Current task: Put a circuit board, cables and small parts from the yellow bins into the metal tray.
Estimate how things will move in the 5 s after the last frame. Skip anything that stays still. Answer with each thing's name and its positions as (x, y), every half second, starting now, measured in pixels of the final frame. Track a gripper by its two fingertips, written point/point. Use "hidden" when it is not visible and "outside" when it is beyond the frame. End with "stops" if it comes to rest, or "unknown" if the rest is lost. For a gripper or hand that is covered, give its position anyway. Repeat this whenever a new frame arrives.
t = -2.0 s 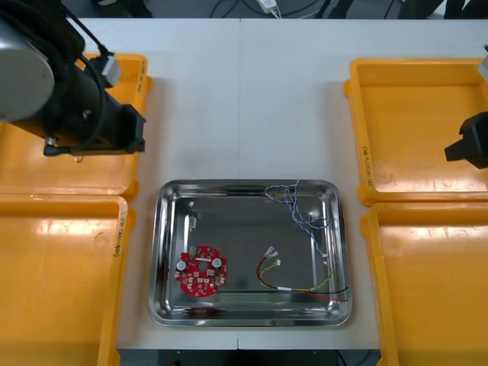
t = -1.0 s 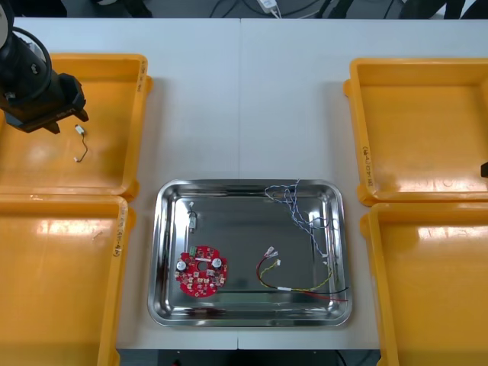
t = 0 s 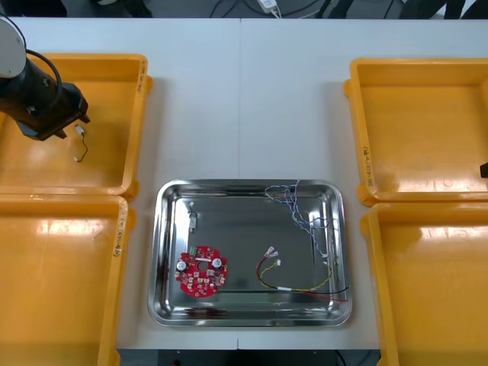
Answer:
short black cable with white connectors: (82, 143) (82, 143) (82, 143) (81, 144) (78, 146) (77, 149) (72, 147) (99, 138) (166, 159) (198, 194) hidden
left black gripper: (65, 138)/(88, 122) (66, 135)/(90, 119) (67, 137)/(90, 122) (69, 139)/(88, 126) (76, 138)/(84, 133) (76, 140)/(84, 135) (74, 135)/(83, 131) (103, 123)/(113, 120) (168, 144)/(179, 141) (201, 180)/(210, 178) (208, 205)/(217, 203)

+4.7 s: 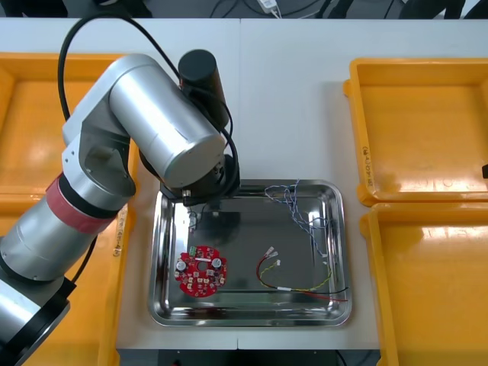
short black cable with white connectors: (203, 208) hidden (214, 231) stops
left black gripper: (205, 194)/(214, 193) (210, 212)/(218, 210) (211, 221)/(220, 219) (208, 222)/(223, 219) (198, 219)/(224, 213) (184, 208)/(213, 203) (145, 180)/(176, 175) (87, 166)/(120, 162) (41, 172)/(67, 172) (20, 173)/(43, 176) (6, 173)/(26, 177)

